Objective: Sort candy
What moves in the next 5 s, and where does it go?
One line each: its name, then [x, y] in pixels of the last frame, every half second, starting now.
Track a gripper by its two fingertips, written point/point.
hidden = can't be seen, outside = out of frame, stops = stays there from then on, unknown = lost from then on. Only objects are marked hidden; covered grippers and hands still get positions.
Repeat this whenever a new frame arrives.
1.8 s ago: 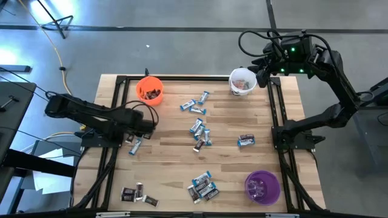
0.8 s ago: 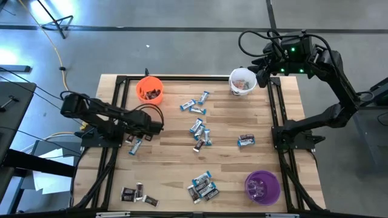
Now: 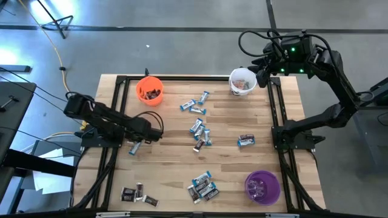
brown candy bar: [130, 138] hidden hidden hidden hidden hidden [147, 91] [148, 93] [150, 94] hidden hidden
robot's left gripper: [131, 139]/[133, 140] [143, 139]/[143, 139] [154, 125]/[154, 125] [154, 106]/[154, 106] [155, 99]/[155, 99] [146, 89]/[146, 89] [143, 72]/[144, 72] [144, 70]/[145, 70] [148, 74]/[150, 75] [157, 90]/[159, 91] [167, 94]/[168, 95]

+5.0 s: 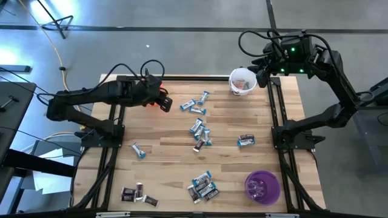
robot's left gripper: [167, 94]/[168, 95] [173, 105]/[175, 106] [180, 129]/[182, 131] [192, 138]/[196, 141] [198, 140]/[202, 142] [198, 144]/[202, 145] [196, 146]/[201, 147] [197, 146]/[201, 147] [198, 146]/[201, 147] stops

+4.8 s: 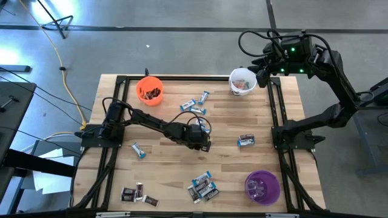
robot's left gripper: [200, 146]/[200, 146] [201, 146]/[201, 146] [199, 131]/[199, 131] [189, 120]/[189, 120] [171, 112]/[171, 112] [152, 96]/[152, 96] [143, 79]/[143, 79] [148, 78]/[148, 78] [147, 78]/[149, 79] [148, 80]/[150, 80] [164, 91]/[165, 92]

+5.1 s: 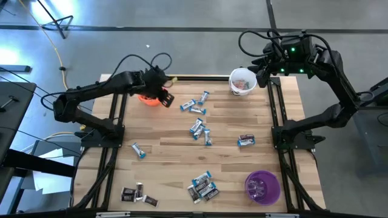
robot's left gripper: [167, 94]/[168, 95] [183, 117]/[184, 119] [197, 131]/[198, 132] [208, 140]/[209, 141] [211, 148]/[212, 149] [195, 166]/[197, 168] [198, 176]/[201, 180] [197, 186]/[200, 189] [197, 186]/[200, 190] [200, 190]/[203, 193] [198, 186]/[200, 188]

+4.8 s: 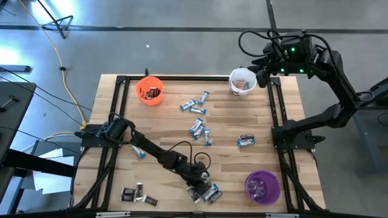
robot's left gripper: [199, 188]/[202, 191] [198, 186]/[199, 187] [198, 187]/[198, 187] [197, 183]/[197, 183] [198, 186]/[198, 186] [200, 186]/[201, 189] [197, 184]/[200, 188] [198, 185]/[202, 190] [200, 189]/[206, 194] [197, 184]/[203, 190] [199, 179]/[205, 184]

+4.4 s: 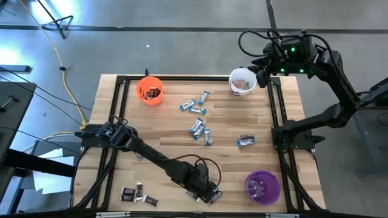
robot's left gripper: [196, 185]/[203, 191] [199, 178]/[205, 183] [199, 180]/[205, 186] [199, 181]/[204, 186] [200, 182]/[202, 184] [202, 185]/[203, 186] [203, 183]/[203, 183] [201, 173]/[201, 173] [190, 146]/[190, 146] [170, 112]/[170, 113] [148, 91]/[148, 91]

